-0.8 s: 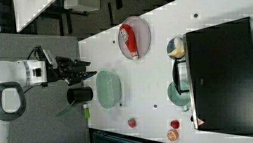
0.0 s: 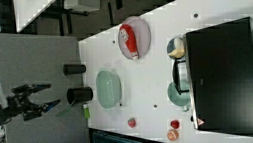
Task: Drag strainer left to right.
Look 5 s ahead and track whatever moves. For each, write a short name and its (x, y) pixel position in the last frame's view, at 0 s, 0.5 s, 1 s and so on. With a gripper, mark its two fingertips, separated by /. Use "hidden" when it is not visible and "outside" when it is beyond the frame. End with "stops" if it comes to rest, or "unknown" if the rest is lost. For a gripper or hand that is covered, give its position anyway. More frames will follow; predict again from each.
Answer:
green oval strainer: (109, 89) (109, 89) (109, 89) (109, 89) (109, 89) (111, 89) (114, 88) (119, 87) (127, 86) (136, 85) (145, 84)
black robot gripper: (51, 86)/(60, 101) (69, 87)/(76, 102) (86, 87)/(90, 102) (97, 84)/(100, 99) (108, 81)/(111, 97) (112, 81)/(114, 97) (116, 80)/(117, 96) (121, 78)/(123, 95) (130, 76)/(132, 94) (141, 74)/(142, 93) (151, 72)/(152, 92)

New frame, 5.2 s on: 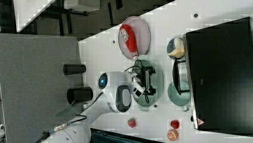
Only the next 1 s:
black robot gripper: (154, 71)/(155, 92) (138, 69)/(141, 89) (122, 67)/(127, 86)

